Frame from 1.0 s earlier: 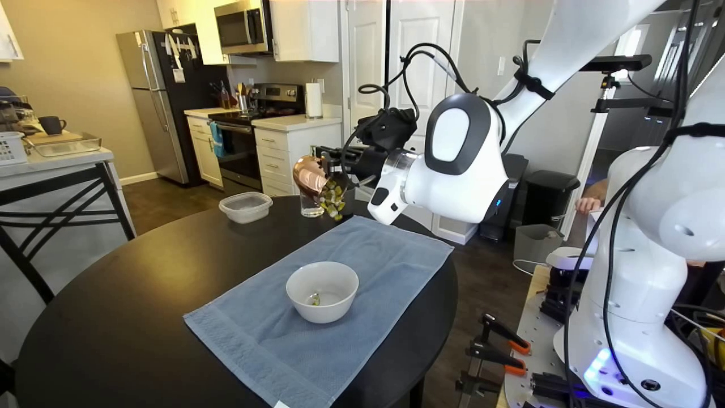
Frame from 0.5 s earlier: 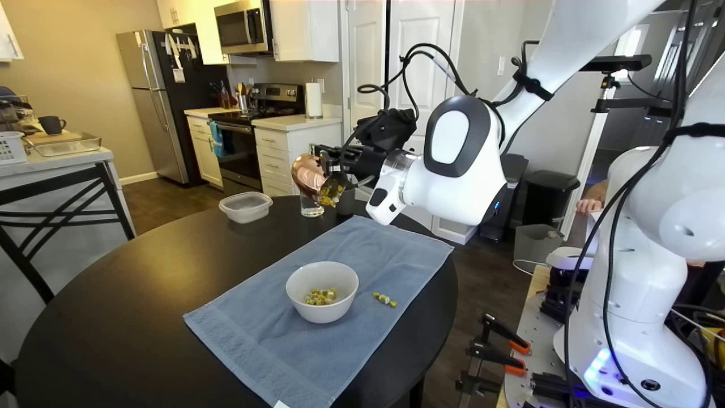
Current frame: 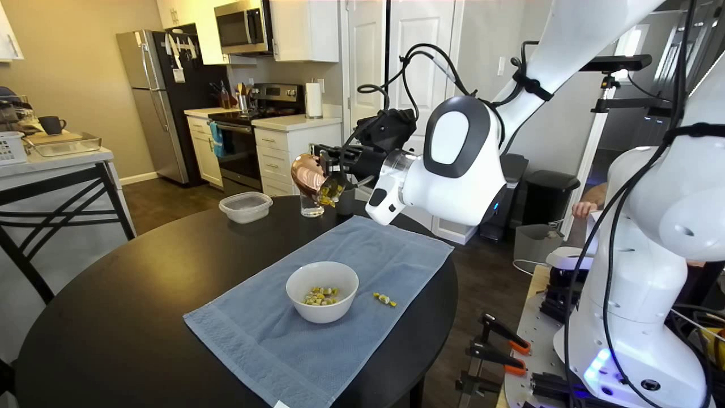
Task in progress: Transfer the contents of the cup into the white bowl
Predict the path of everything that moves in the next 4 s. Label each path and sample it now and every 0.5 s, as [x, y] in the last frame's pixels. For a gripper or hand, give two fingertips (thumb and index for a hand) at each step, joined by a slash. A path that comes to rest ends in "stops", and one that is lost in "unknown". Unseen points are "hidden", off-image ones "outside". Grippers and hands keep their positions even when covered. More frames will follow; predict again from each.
copper cup: [318, 180] [304, 178] [292, 172] [286, 164] [285, 162] [291, 176] [312, 189] [346, 198] [350, 194]
yellow and white candies: [328, 197] [316, 199] [312, 233] [319, 291] [322, 294] stops
human hand: [583, 215]/[573, 213] [586, 216]/[576, 214] [588, 216]/[578, 214] [589, 214]/[579, 213] [589, 212]/[579, 211] [590, 208]/[580, 207] [584, 199]/[573, 202] [578, 192]/[568, 198] [578, 182]/[567, 185]
gripper: [314, 150]/[317, 149] [303, 147]/[306, 147] [290, 142]/[293, 142] [287, 131]/[290, 131] [286, 129]/[289, 128] [289, 147]/[292, 147] [304, 160]/[307, 160] [343, 170]/[346, 170] [350, 169]/[352, 170]

